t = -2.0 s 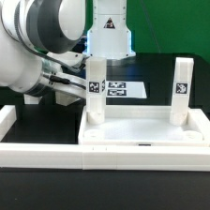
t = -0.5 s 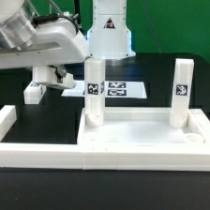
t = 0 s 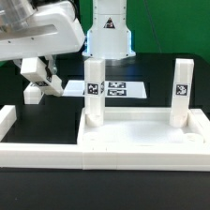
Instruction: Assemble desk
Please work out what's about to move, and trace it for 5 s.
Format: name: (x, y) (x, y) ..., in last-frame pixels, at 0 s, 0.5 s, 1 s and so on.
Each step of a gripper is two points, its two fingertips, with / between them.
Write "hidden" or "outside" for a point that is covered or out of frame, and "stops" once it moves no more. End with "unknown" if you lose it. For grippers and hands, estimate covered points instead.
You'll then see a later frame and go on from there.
white desk leg: (42, 76) (33, 79) (39, 74) (74, 70) (96, 68) (158, 72) (178, 73) (194, 77) (204, 85) (205, 91) (205, 94)
gripper: (33, 75)/(47, 74) (28, 76)/(42, 76) (31, 71)/(48, 71) (75, 64)/(95, 63) (79, 65)/(99, 64) (156, 70)/(177, 69) (167, 72)/(188, 71) (190, 73)/(208, 71) (197, 81)/outside (200, 86)/outside (200, 89)/outside

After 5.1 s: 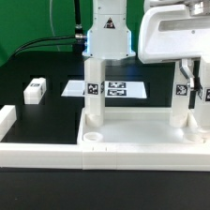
white desk leg: (205, 94) (202, 97) (200, 98) (199, 99) (199, 98) (200, 97) (201, 97) (200, 98) (199, 98) (198, 98) (197, 102)
gripper: (200, 89)/outside (195, 90)/outside (190, 93)/(208, 93) (190, 94)/(208, 93) (189, 94)/(208, 93) (193, 88)/outside (193, 92)/outside (189, 94)/(208, 93) (190, 93)/(208, 92) (190, 92)/(208, 92) (188, 92)/outside

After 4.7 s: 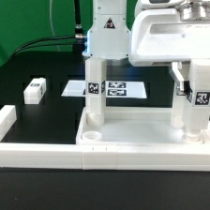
white desk leg: (198, 98) (196, 105) (196, 105) (196, 105) (196, 105) (196, 105) (196, 105) (195, 104) (197, 105) stops
gripper: (190, 92)/(208, 92) (181, 93)/outside (178, 82)/outside (180, 64)/outside (178, 74)/outside (174, 80)/outside (182, 82)/outside (189, 81)/(208, 81) (190, 81)/(208, 83) (196, 80)/(208, 84) (191, 78)/outside

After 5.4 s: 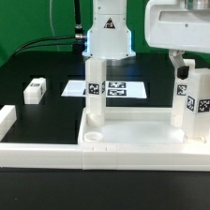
gripper: (187, 79)/outside (180, 82)/outside (182, 85)/outside (193, 85)/outside (190, 85)/outside (191, 84)/(207, 87) (195, 84)/(207, 88) (184, 81)/outside (180, 82)/outside (180, 84)/outside (191, 84)/outside

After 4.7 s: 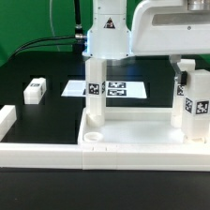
gripper: (187, 84)/outside (191, 84)/outside (191, 83)/(208, 86) (191, 82)/(207, 88) (184, 82)/outside (182, 83)/outside (180, 84)/outside (191, 84)/outside (190, 85)/(208, 86) (194, 83)/(207, 87) (190, 81)/outside

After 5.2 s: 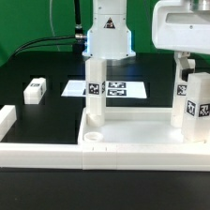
white desk leg: (197, 108) (197, 108) (197, 108) (198, 108) (198, 109) (197, 108) (197, 108) (197, 108) (197, 108) (196, 108) (192, 109)
gripper: (191, 81)/outside (186, 83)/outside (183, 85)/outside (191, 86)/outside (194, 86)/outside (196, 85)/outside (197, 83)/(208, 88) (187, 83)/outside (176, 86)/outside (173, 89)/outside (185, 89)/(204, 89)

